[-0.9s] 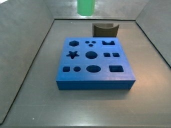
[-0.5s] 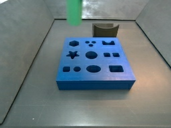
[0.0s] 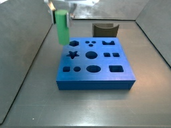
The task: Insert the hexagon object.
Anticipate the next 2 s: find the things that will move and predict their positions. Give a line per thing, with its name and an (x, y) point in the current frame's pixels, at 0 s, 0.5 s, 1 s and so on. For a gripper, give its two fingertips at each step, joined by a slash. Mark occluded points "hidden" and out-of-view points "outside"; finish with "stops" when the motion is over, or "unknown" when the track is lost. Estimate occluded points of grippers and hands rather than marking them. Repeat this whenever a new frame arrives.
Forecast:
green hexagonal peg: (63, 27) (67, 29) (71, 32) (75, 35) (74, 39)
robot gripper: (54, 24)/(68, 27) (59, 26)/(72, 29) (64, 28)/(76, 31) (68, 33)/(79, 35) (68, 37)/(78, 40)

